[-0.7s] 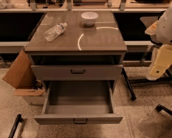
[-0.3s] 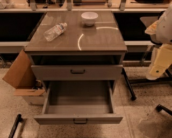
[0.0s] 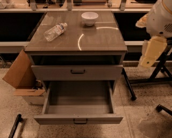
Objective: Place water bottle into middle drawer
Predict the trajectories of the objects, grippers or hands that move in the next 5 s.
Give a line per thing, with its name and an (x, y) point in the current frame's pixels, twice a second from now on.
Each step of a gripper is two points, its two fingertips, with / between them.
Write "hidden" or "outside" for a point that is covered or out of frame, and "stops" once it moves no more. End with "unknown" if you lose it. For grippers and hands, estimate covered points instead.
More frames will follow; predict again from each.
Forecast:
yellow robot gripper: (143, 69)/(141, 59) (119, 57)/(119, 47) (104, 50)/(105, 40) (95, 45)/(95, 36) (85, 40)/(85, 31) (76, 37)/(76, 27) (70, 37)/(69, 27) (67, 37)/(66, 27) (63, 39)/(62, 29) (59, 42)/(58, 30) (56, 43)/(56, 32)

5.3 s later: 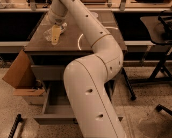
clear plastic water bottle: (55, 32) (55, 32) (55, 32) (55, 32) (56, 32) (57, 32) stops
yellow robot gripper: (54, 44)/(54, 32) (53, 45)/(53, 33) (52, 47)/(52, 34) (52, 49)/(52, 36) (53, 49)/(53, 36) (53, 48)/(53, 35) (54, 44)/(55, 32) (56, 40)/(56, 29) (57, 39)/(57, 28) (56, 42)/(56, 31) (56, 45)/(56, 33)

